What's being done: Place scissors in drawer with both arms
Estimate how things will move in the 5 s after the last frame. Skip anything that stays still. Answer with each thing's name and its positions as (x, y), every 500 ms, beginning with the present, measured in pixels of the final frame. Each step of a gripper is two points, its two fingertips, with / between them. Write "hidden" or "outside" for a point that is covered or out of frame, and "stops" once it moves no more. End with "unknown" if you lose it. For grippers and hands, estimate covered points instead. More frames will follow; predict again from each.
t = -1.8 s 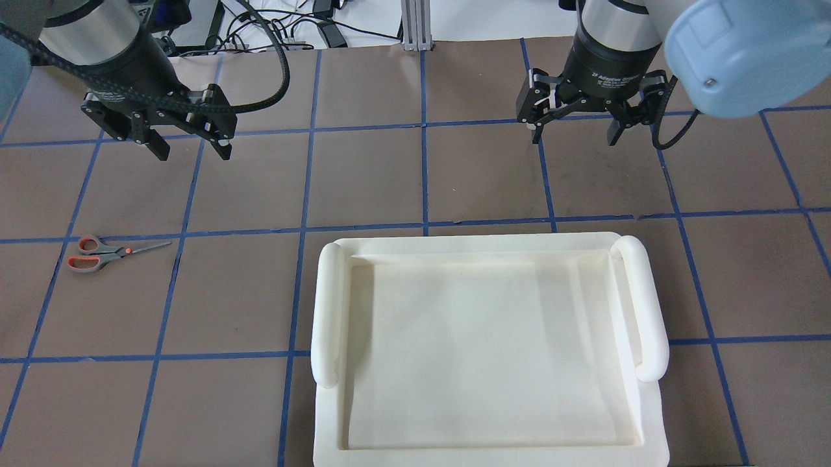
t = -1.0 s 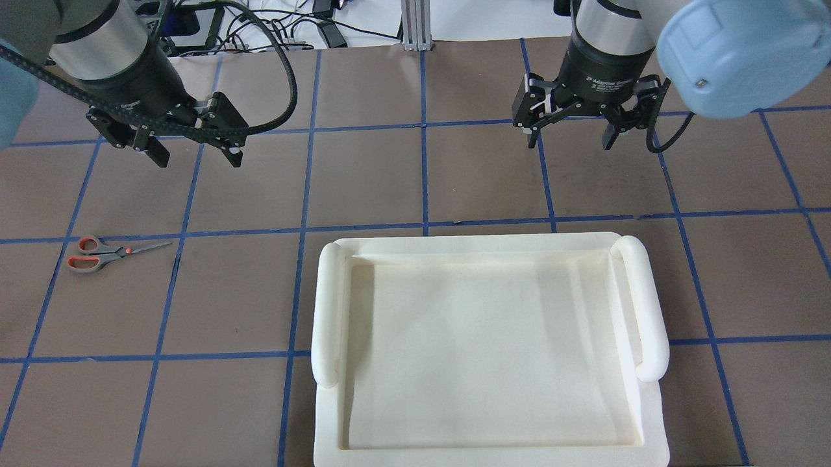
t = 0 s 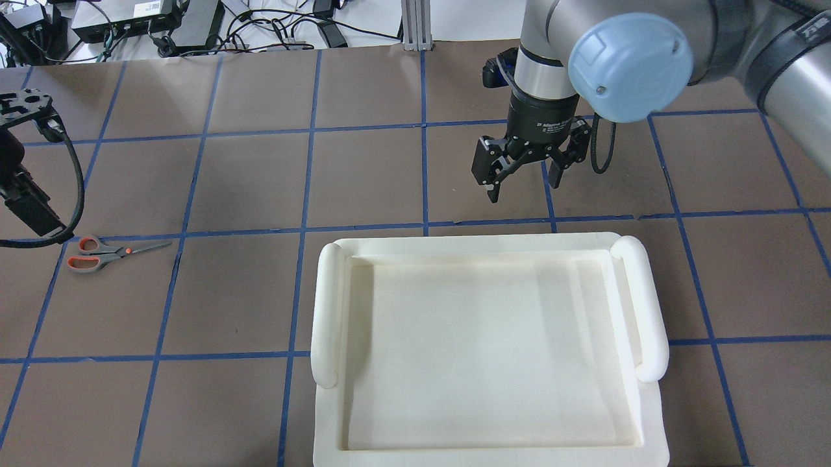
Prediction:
robot's left gripper: (49, 207)/(73, 239) (64, 205)/(64, 244) (80, 211)/(73, 249) (98, 220)/(88, 257) (109, 229)/(98, 266) (115, 227)/(105, 265) (121, 230)/(111, 268) (121, 232)/(113, 267) (122, 238)/(116, 258) (120, 241)/(116, 254) (118, 238)/(113, 251)
robot's right gripper: (498, 195)/(554, 183) (475, 206)/(515, 179) (472, 223)/(492, 186) (467, 244)/(472, 205) (466, 250)/(468, 215) (467, 247)/(470, 214) (467, 250)/(469, 216) (469, 255)/(471, 220) (470, 258)/(471, 224) stops

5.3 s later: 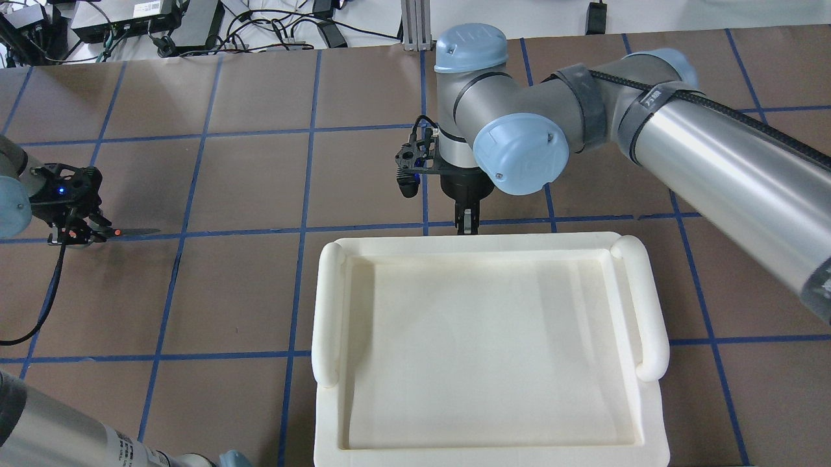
orange and grey scissors: (104, 233) (102, 227) (102, 213) (105, 206) (105, 206) (105, 204) (115, 186) (148, 174) (193, 169) (265, 174) (353, 183)
wooden drawer with white handle: hidden (463, 284) (461, 269) (460, 247) (462, 228) (463, 210) stops
robot's left gripper: (110, 228)/(106, 242) (108, 220)/(104, 234) (108, 208)/(103, 222) (111, 201)/(105, 215) (113, 200)/(107, 214) (112, 198)/(106, 212) (122, 175)/(114, 189) (152, 165)/(146, 180) (194, 162)/(189, 177) (263, 166)/(262, 181) (359, 175)/(361, 191)
robot's right gripper: (468, 252)/(468, 233) (464, 236)/(464, 219) (461, 221)/(461, 204) (457, 195)/(457, 180) (463, 174)/(463, 159) (460, 166)/(461, 153) (456, 164)/(456, 150) (454, 163)/(455, 148) (452, 156)/(462, 125) (496, 128)/(531, 92) (525, 116)/(584, 98)

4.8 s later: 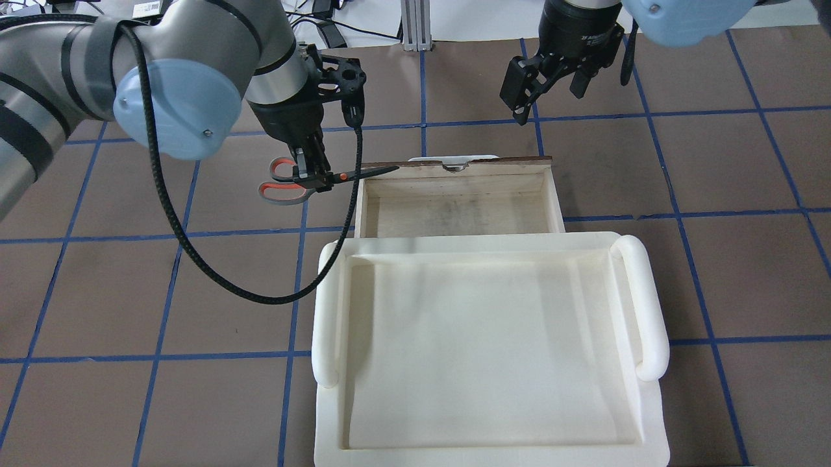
orange and grey scissors: (321, 179) (392, 188) (418, 199) (431, 214) (436, 222) (438, 227) stops
robot's left gripper: (323, 173)/(323, 189) (399, 181)/(402, 197) (430, 198)/(433, 214) (437, 211)/(441, 227) (439, 217)/(442, 233) (439, 222)/(442, 237) (438, 221)/(442, 238) (437, 210)/(444, 238) (410, 169)/(419, 200) (322, 134)/(344, 164) (236, 141)/(286, 165)
robot's right gripper: (521, 119)/(573, 94) (527, 115)/(591, 104) stops

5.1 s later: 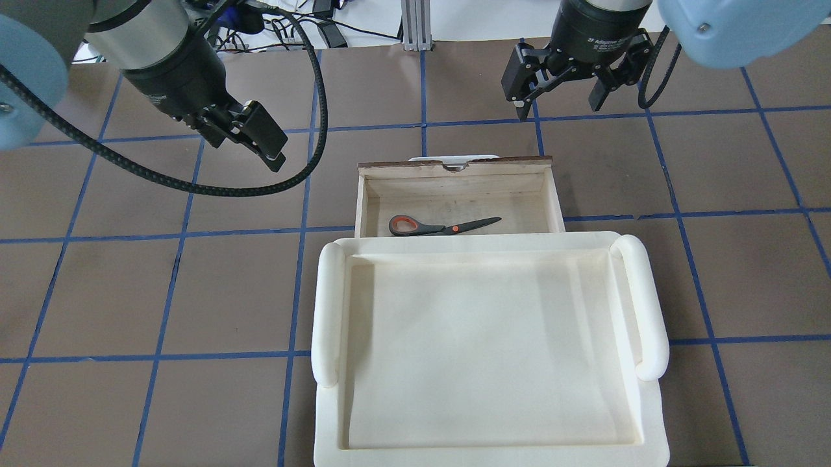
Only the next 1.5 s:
robot's left gripper: (225, 144)/(279, 165) (169, 160)/(234, 157) (159, 174)/(226, 166) (142, 179)/(213, 172)

